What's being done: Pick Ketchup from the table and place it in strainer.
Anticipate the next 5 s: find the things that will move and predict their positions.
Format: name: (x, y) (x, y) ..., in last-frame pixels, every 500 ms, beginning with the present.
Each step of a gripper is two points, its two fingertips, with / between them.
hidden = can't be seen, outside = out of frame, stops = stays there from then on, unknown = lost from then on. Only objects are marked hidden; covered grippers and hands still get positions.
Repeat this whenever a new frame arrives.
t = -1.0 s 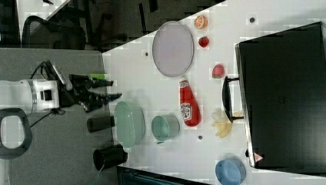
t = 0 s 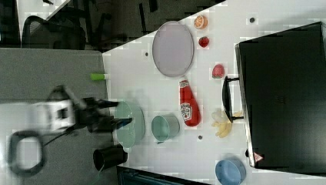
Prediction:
red ketchup bottle: (189, 104) (189, 104) (189, 104) (189, 104) (188, 105) (181, 104) (149, 101) (126, 111) (108, 120) (118, 124) (128, 128)
black robot gripper: (119, 104)/(132, 120) (148, 104)/(158, 113) (176, 105)/(182, 106) (180, 105)/(187, 107) (184, 105)/(192, 107) (181, 105)/(189, 107) (149, 102)/(157, 103) (126, 112)/(134, 113) (108, 122)/(116, 123) (118, 126)/(125, 127) (125, 126)/(130, 128)

